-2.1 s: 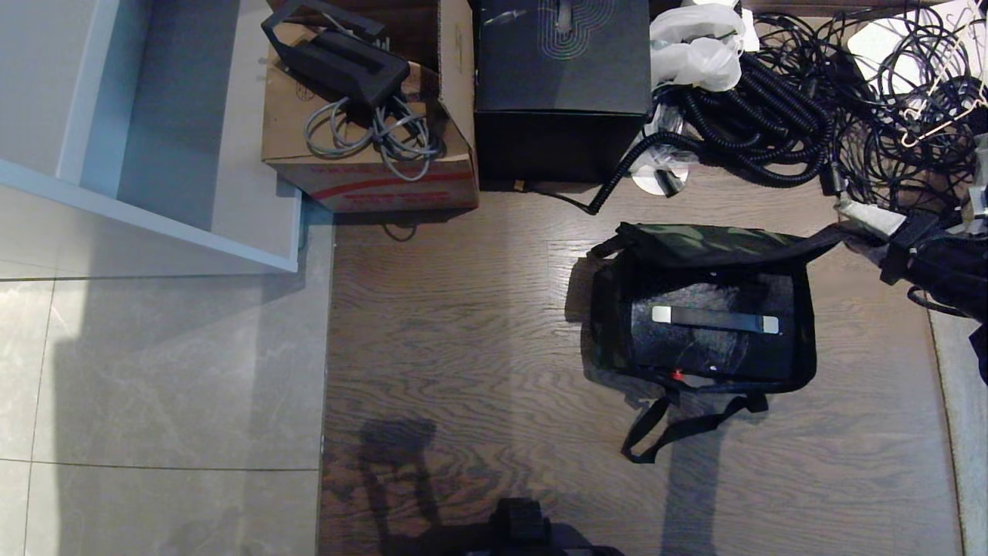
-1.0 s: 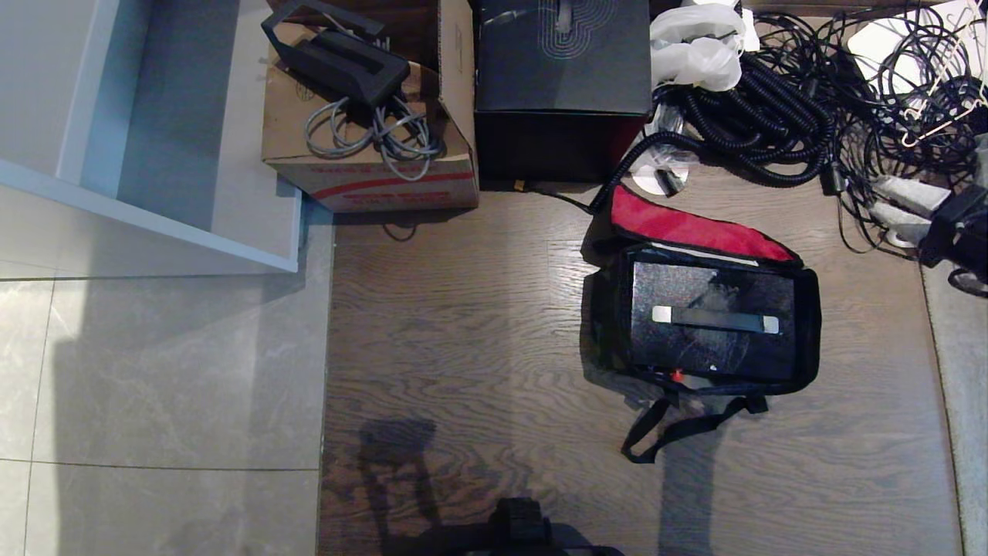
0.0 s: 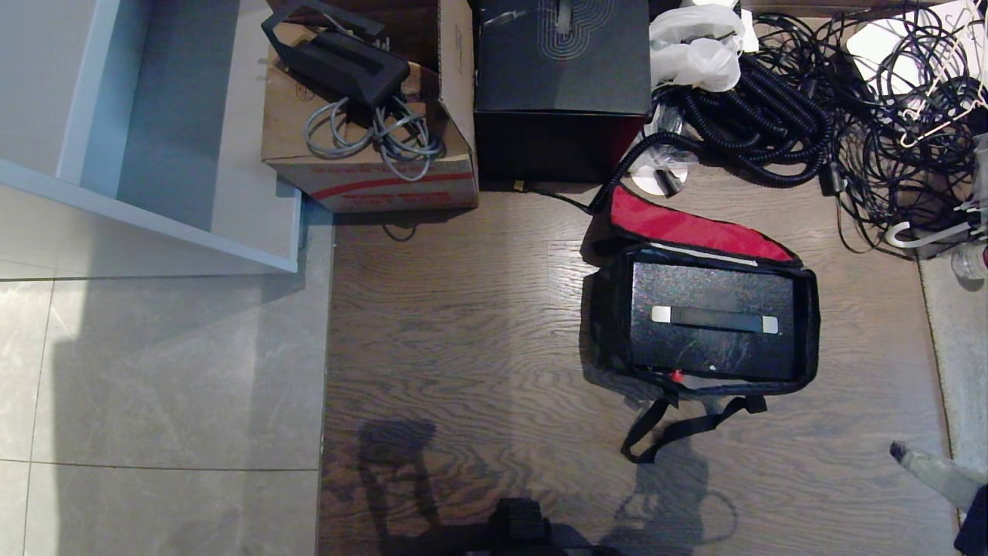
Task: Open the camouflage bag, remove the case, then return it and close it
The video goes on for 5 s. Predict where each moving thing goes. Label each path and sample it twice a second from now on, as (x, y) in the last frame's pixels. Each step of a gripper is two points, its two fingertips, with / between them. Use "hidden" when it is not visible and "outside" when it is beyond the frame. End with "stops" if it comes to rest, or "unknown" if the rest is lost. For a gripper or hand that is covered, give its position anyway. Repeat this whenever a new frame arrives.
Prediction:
camouflage bag with red lining: (696, 306) (696, 306) (696, 306) (696, 306) (696, 306) (696, 306) (696, 306) (696, 306) (696, 306) (689, 316) (679, 333)
black case with handle: (712, 323) (712, 323) (712, 323) (712, 323) (712, 323) (712, 323) (712, 323) (712, 323) (712, 323) (703, 330) (691, 344)
robot's right gripper: (891, 454)/(892, 453) (952, 529)/(954, 528) (966, 540)/(968, 540) (983, 535)/(985, 535) outside outside stops

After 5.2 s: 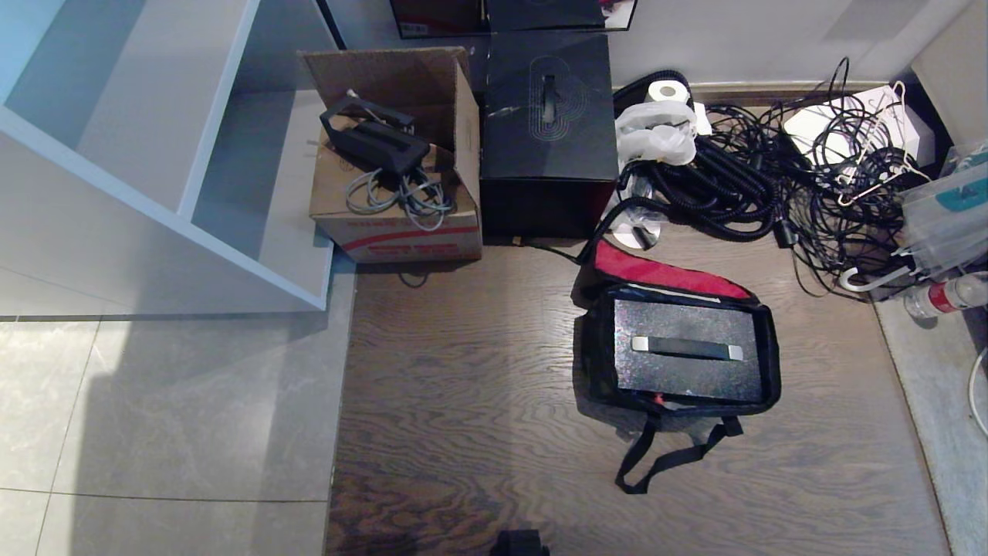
camouflage bag with red lining: (675, 340) (666, 360) (659, 380) (658, 384) (657, 388) (662, 408) (665, 417) (665, 417) (665, 417) (664, 412) (656, 388)
black case with handle: (685, 351) (675, 368) (668, 383) (667, 387) (666, 391) (671, 412) (674, 423) (675, 423) (675, 423) (673, 418) (665, 391)

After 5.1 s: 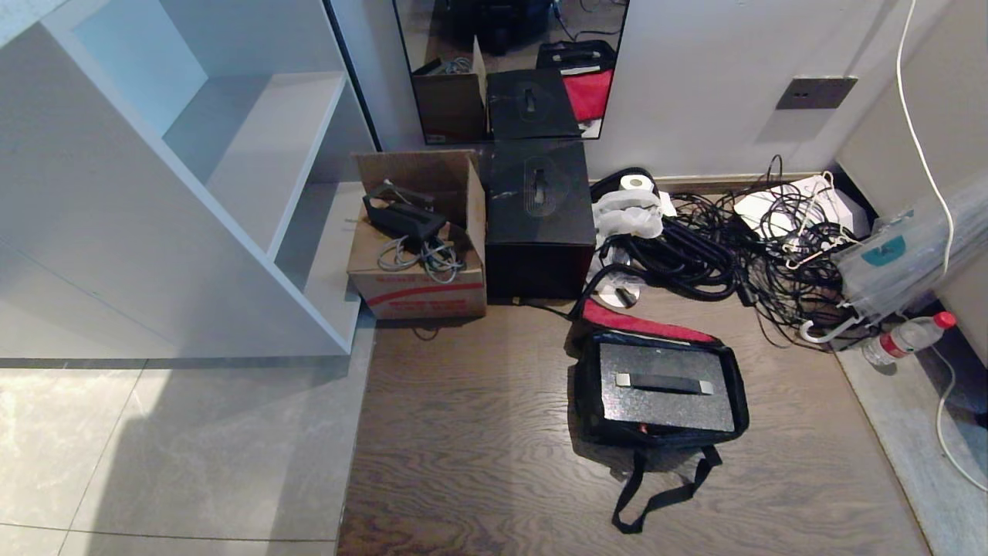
robot's right gripper: outside outside outside outside outside (851, 329)/(853, 330) (794, 306)/(795, 307) (756, 356)/(757, 357) (727, 378)/(747, 389) (723, 372)/(759, 392) (759, 377)/(760, 378)

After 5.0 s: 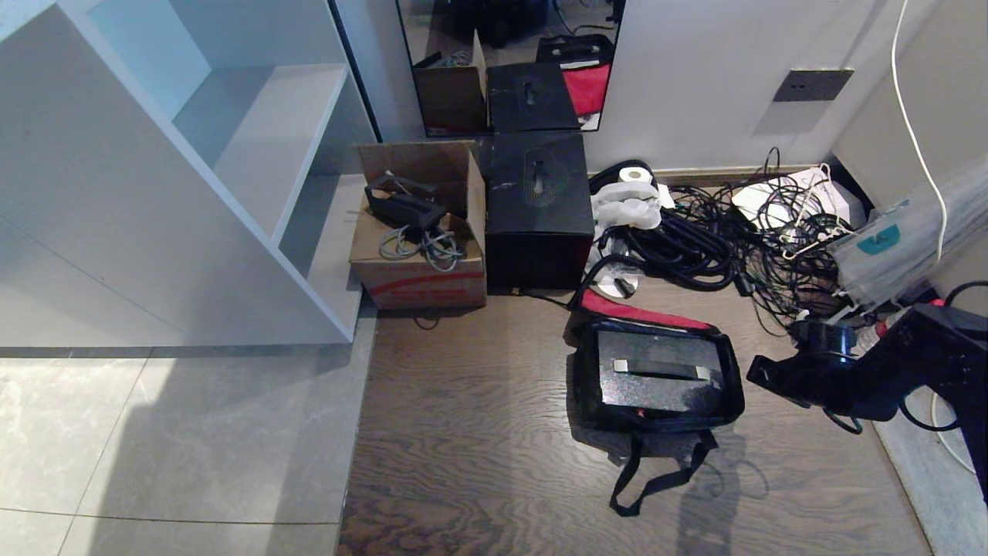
camouflage bag with red lining: (651, 374) (651, 374) (651, 374) (651, 374) (651, 374) (651, 374) (651, 374) (653, 370) (655, 363) (661, 345) (662, 341)
black case with handle: (661, 374) (661, 374) (661, 374) (661, 374) (661, 374) (661, 374) (661, 374) (662, 370) (665, 365) (670, 350) (672, 346)
robot's right gripper: (759, 377)/(760, 378) (757, 372)/(758, 372) (747, 385)/(748, 385) (738, 391)/(739, 391) (739, 391)/(740, 391) (738, 367)/(739, 367) (729, 337)/(730, 337) (738, 330)/(739, 330) stops

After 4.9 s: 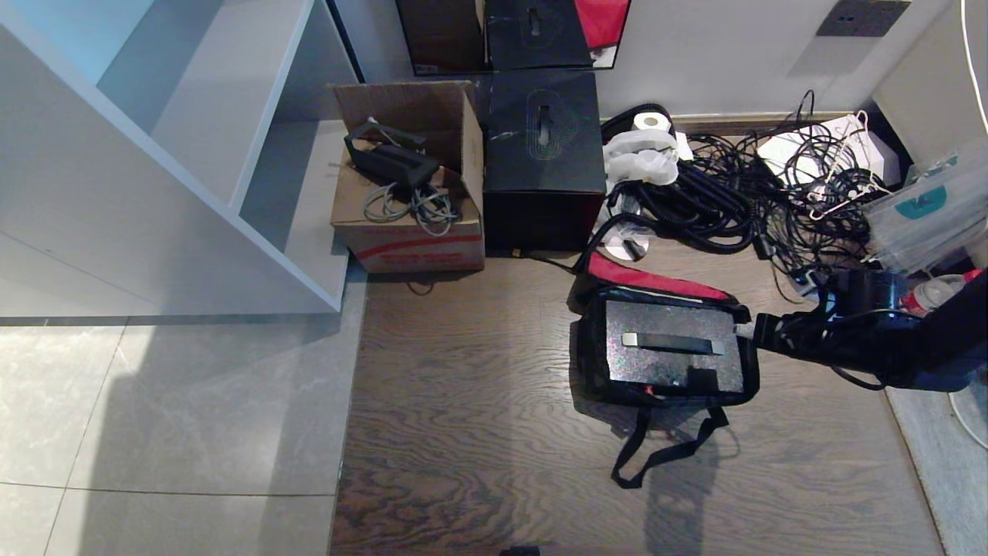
camouflage bag with red lining: (662, 341) (662, 341) (662, 341) (660, 343) (646, 346) (644, 346) (644, 346) (643, 346) (642, 346) (639, 346) (625, 347)
black case with handle: (672, 346) (672, 346) (672, 346) (670, 347) (654, 350) (651, 351) (651, 351) (651, 351) (651, 351) (647, 350) (627, 349)
robot's right gripper: (739, 333)/(740, 333) (761, 335)/(762, 335) (762, 355)/(763, 355) (744, 380)/(745, 380) (718, 399)/(719, 399) (717, 383)/(718, 383) (748, 373)/(749, 373) (739, 379)/(740, 379) (728, 387)/(729, 387) (716, 388)/(717, 388) (686, 410)/(687, 410)

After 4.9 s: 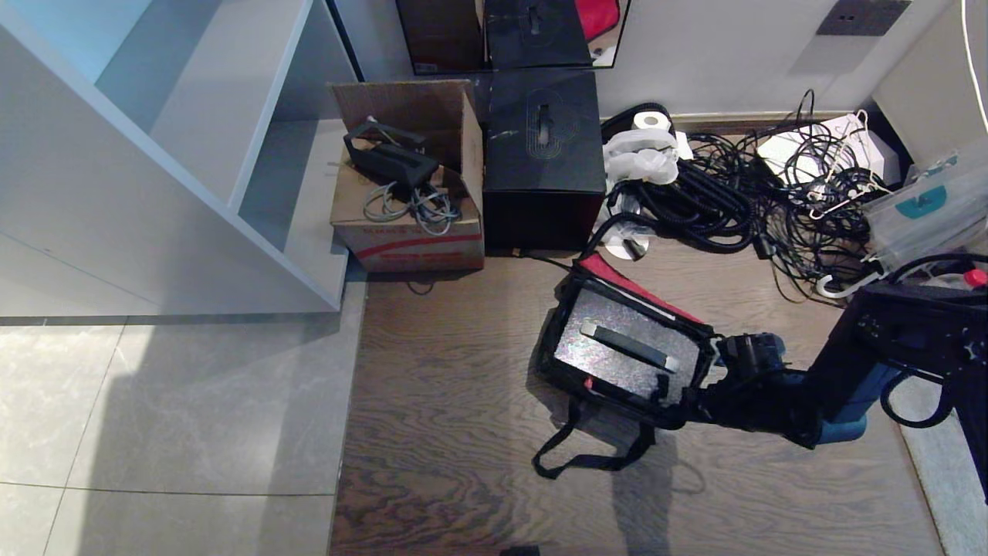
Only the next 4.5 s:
camouflage bag with red lining: (625, 347) (625, 347) (625, 347) (626, 348) (628, 349) (630, 372) stops
black case with handle: (627, 349) (628, 349) (628, 349) (628, 350) (628, 353) (623, 376) stops
robot's right gripper: (688, 409)/(689, 409) (685, 382)/(686, 382) (696, 309)/(697, 309) (696, 317)/(697, 317) (694, 340)/(695, 340) (696, 381)/(697, 382) (701, 353)/(702, 353) (679, 349)/(684, 350) (627, 368)/(662, 363) (619, 385)/(665, 360)

